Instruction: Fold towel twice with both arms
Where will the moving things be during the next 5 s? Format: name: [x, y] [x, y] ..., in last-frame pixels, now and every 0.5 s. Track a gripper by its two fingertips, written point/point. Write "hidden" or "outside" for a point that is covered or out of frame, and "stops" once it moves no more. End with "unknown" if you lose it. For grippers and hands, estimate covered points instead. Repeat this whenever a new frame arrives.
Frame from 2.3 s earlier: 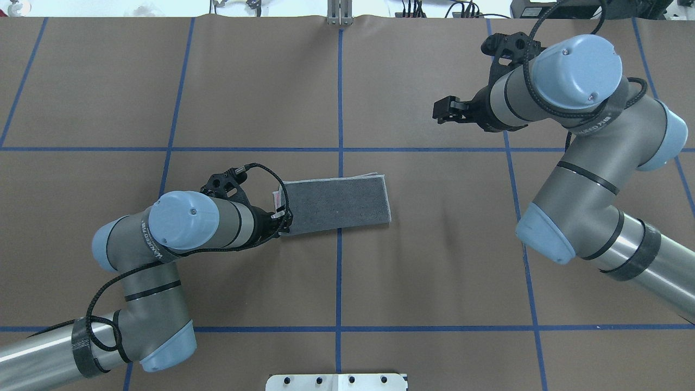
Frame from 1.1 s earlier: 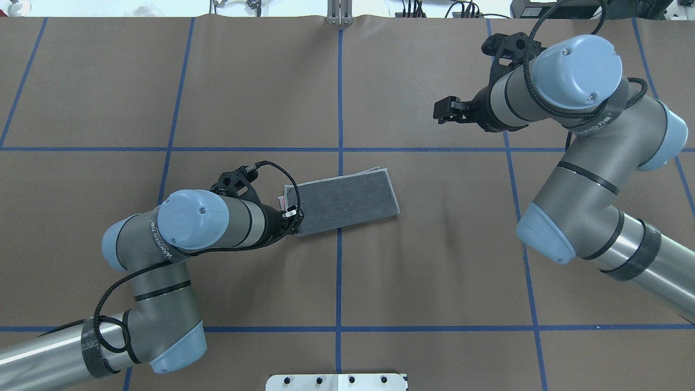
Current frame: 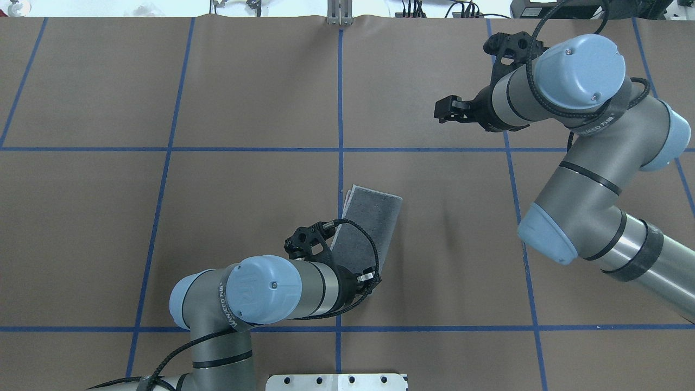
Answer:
robot's left gripper: [367, 288]/[367, 288] [370, 288]/[375, 286] [347, 295]/[384, 282] [321, 262]/[363, 249] [231, 206]/[276, 201] [112, 147]/[155, 151] [37, 112]/[80, 120] [4, 98]/[46, 107] stops
robot's right gripper: [442, 118]/[485, 126] [442, 118]/[484, 126] [441, 118]/[484, 126] [431, 126]/[473, 137] [389, 171]/[429, 190] [367, 221]/[402, 246] [359, 263]/[394, 288] [362, 291]/[397, 313] [367, 298]/[397, 315] [364, 297]/[390, 312] [362, 298]/[383, 311]

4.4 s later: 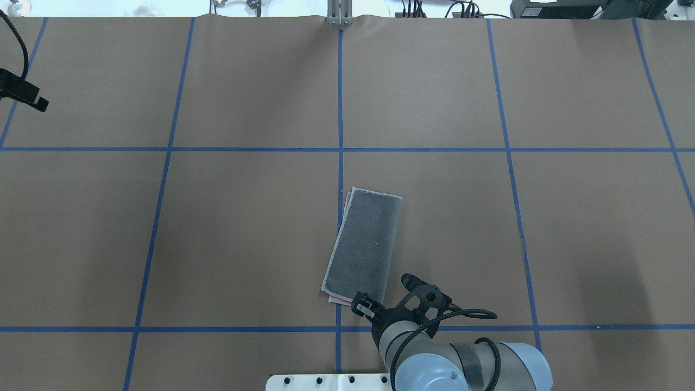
grey towel: [364, 249] [364, 248] [364, 248] [364, 248] [366, 236] [369, 223] [371, 212] [371, 198] [371, 189] [369, 184] [372, 183]
robot's right gripper: [365, 297]/[392, 313] [362, 298]/[384, 311] [363, 298]/[375, 306] [364, 296]/[372, 300] [367, 281]/[368, 282] [372, 239]/[373, 240] [376, 205]/[377, 206] [378, 182]/[378, 182] [364, 166]/[365, 166] [362, 157]/[362, 158] [371, 155]/[372, 156]

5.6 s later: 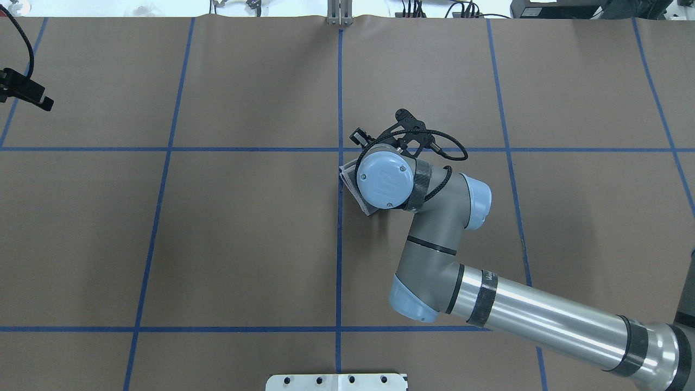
robot's left gripper: [8, 98]/[50, 106] [7, 99]/[48, 107] outside/[19, 95] outside outside outside outside outside outside stops
robot's right gripper: [370, 142]/[387, 158] [372, 122]/[405, 143] [460, 85]/[503, 97] [623, 72]/[673, 66] outside outside outside outside stops

